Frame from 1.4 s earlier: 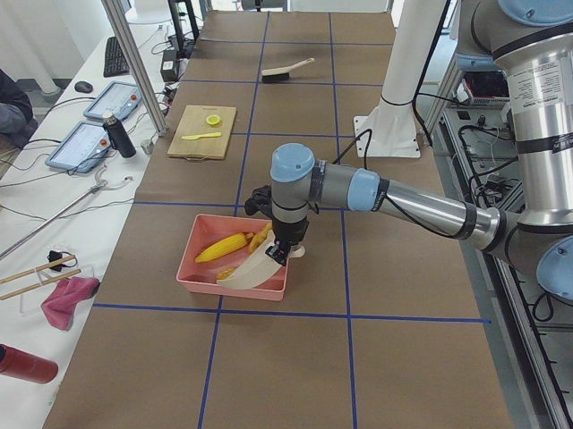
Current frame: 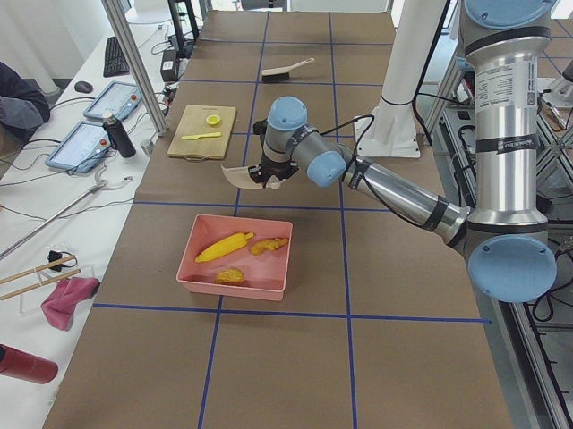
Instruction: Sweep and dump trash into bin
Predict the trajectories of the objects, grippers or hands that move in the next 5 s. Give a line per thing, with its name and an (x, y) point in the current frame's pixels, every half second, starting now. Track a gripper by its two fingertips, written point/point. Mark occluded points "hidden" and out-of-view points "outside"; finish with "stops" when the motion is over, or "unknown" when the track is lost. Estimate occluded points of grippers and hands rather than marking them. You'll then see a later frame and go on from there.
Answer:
beige dustpan: (248, 177) (258, 164) (268, 151) (277, 144) (284, 148) (290, 151) (290, 151) (290, 151) hidden hidden hidden
robot's left gripper: (264, 186)/(274, 185) (272, 164)/(281, 165) (271, 155)/(280, 156) (276, 152)/(285, 152) (283, 151)/(291, 151) (282, 151)/(291, 151) (283, 152)/(292, 153) (283, 155)/(292, 155) (280, 156)/(297, 156) (267, 154)/(290, 155) (233, 196)/(260, 191)

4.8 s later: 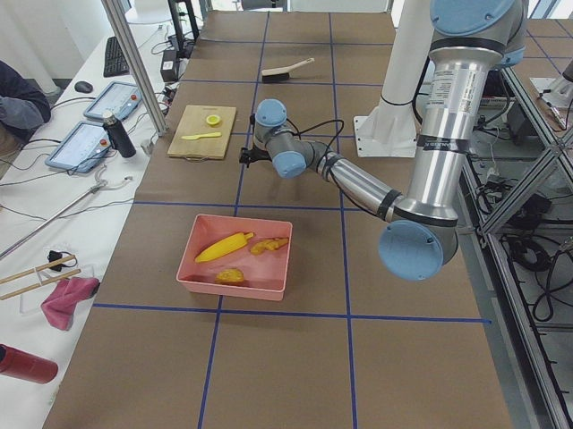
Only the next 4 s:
robot's left gripper: (249, 167)/(273, 167) (234, 237)/(260, 226) (256, 301)/(276, 278) (278, 311)/(283, 279) (286, 316)/(286, 284) (287, 318)/(287, 286) (285, 338)/(284, 306) (282, 339)/(282, 306) (280, 334)/(279, 302)

